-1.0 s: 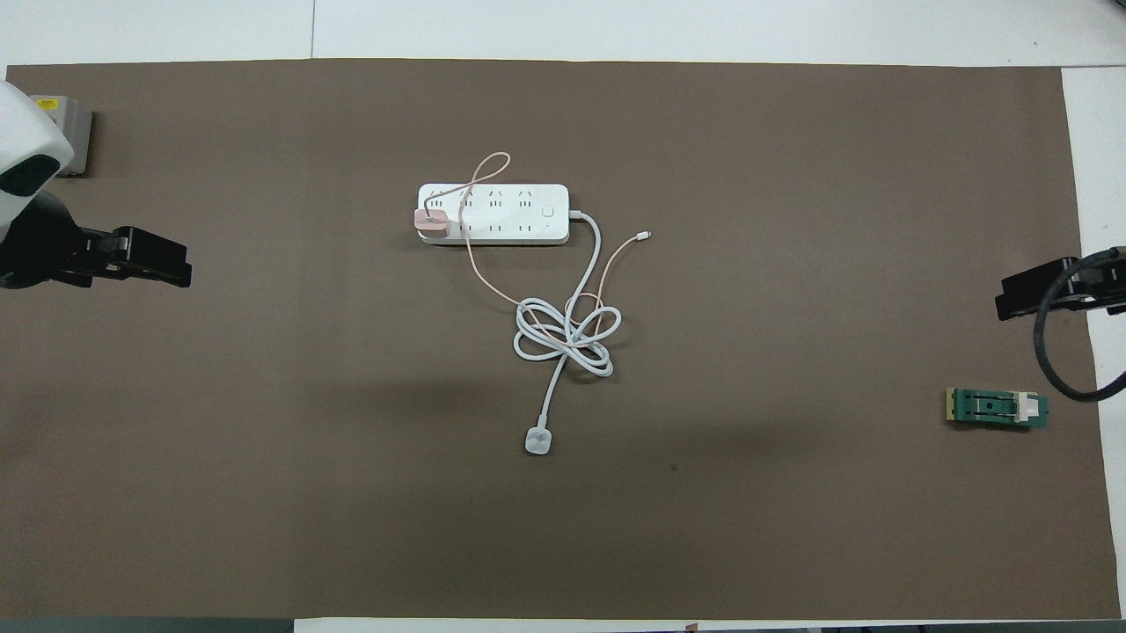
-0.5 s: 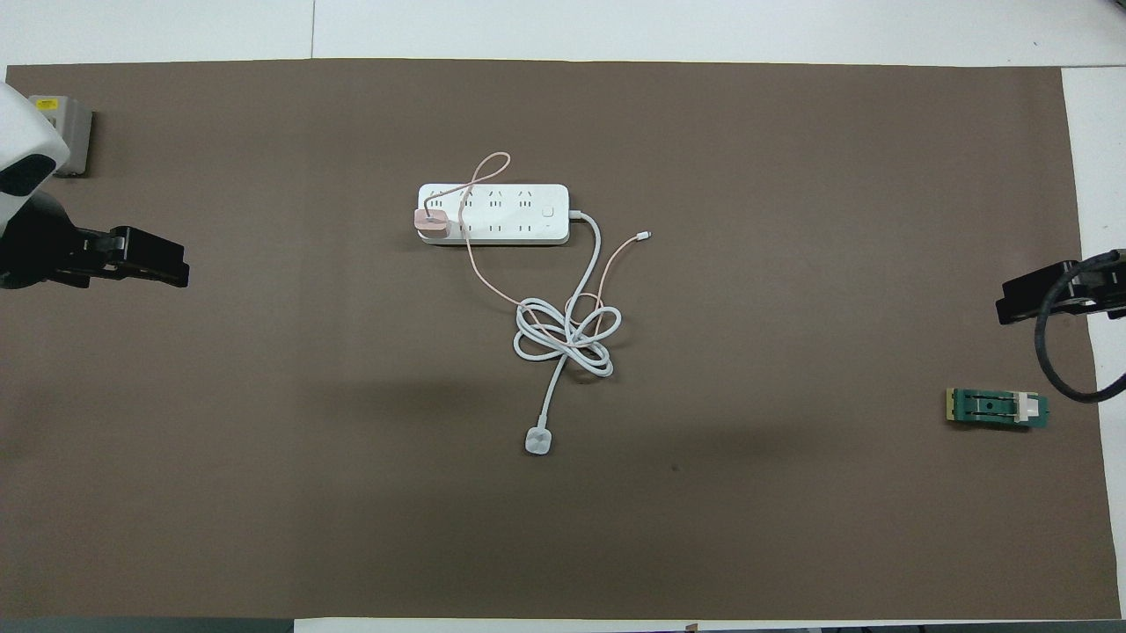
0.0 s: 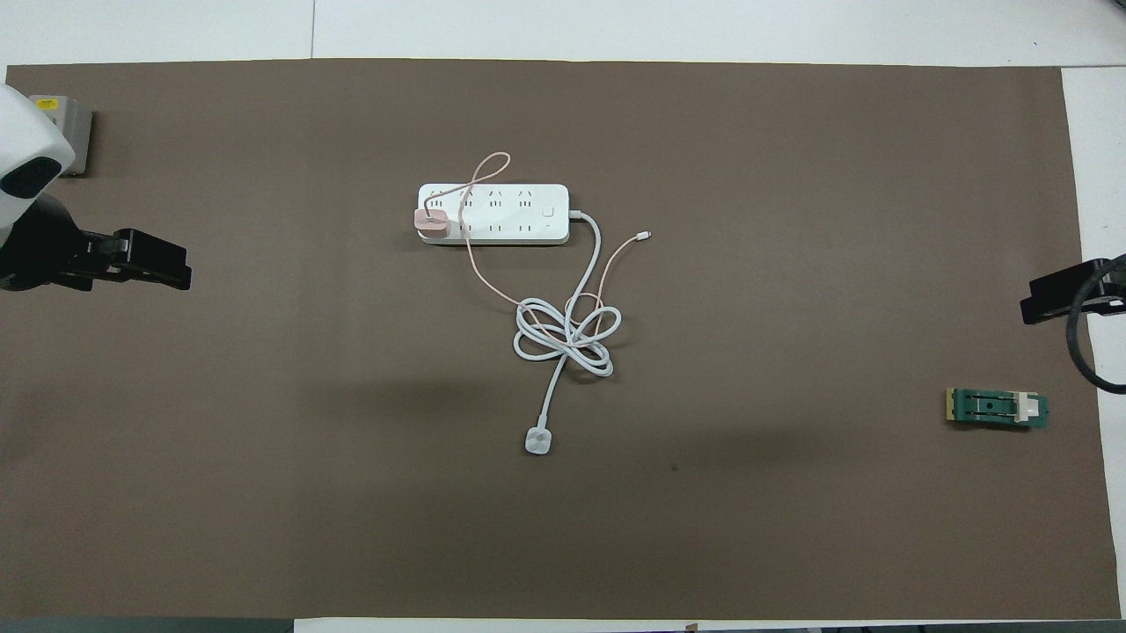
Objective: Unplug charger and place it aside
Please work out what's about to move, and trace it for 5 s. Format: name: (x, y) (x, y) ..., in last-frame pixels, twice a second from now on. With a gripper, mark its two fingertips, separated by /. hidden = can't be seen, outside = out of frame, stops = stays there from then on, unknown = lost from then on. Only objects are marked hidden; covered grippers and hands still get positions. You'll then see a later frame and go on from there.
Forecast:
robot's left gripper: (180, 278)/(87, 280) (168, 267)/(78, 297) (209, 216)/(161, 291) (280, 200)/(266, 275) (366, 204)/(365, 268) (401, 178)/(407, 239) (432, 192)/(437, 251) (425, 201)/(428, 250) (432, 214)/(433, 237) stops
robot's right gripper: outside/(1031, 312) (1072, 337)/(983, 304) (896, 322)/(841, 259) (726, 292)/(697, 223) (620, 274)/(608, 208) (580, 258)/(572, 197) (547, 234)/(544, 176) (537, 238)/(534, 181) stops

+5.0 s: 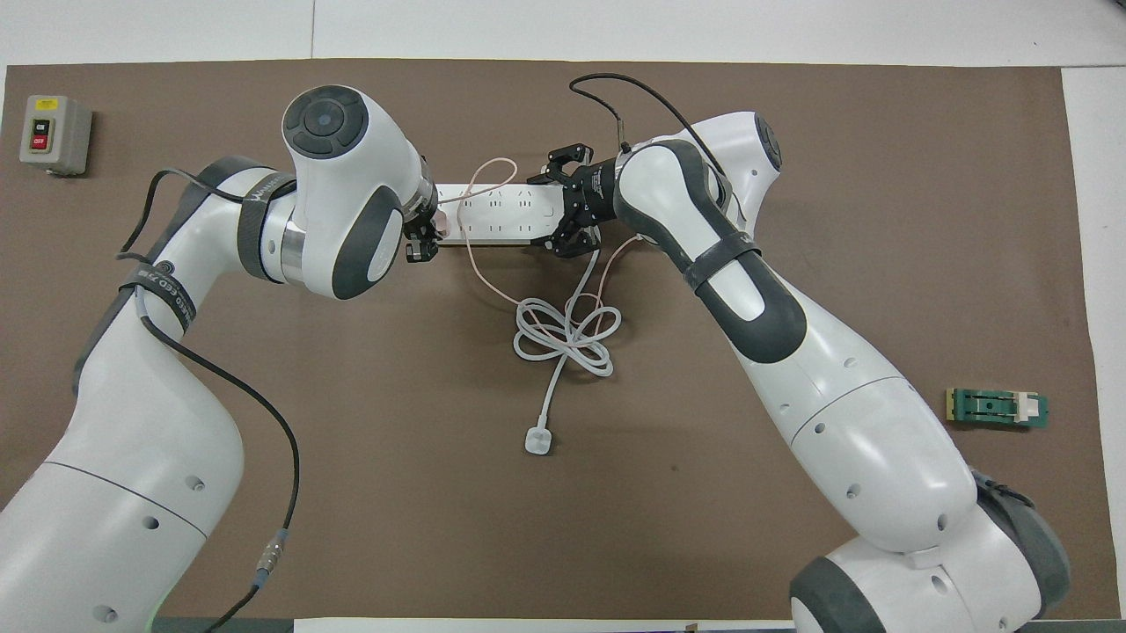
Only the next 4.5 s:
pink charger with cable: (431, 220) (424, 214) (334, 188) (180, 214) (142, 256) (141, 287) (200, 301) (215, 299) stops
robot's left gripper: (432, 215)/(433, 234) (426, 209)/(427, 228) (335, 184)/(336, 205) (182, 208)/(172, 229) (150, 250)/(130, 263) (137, 284)/(114, 286) (144, 276)/(80, 278) (102, 254)/(11, 253) (109, 278)/(8, 270) (110, 284)/(9, 280)
robot's right gripper: (534, 240)/(530, 186) (534, 240)/(530, 186) (534, 240)/(530, 186) (536, 239)/(531, 181) (585, 222)/(574, 156) (727, 216)/(702, 141) (914, 223)/(850, 161) (1104, 200)/(1009, 190) outside outside/(1075, 285)

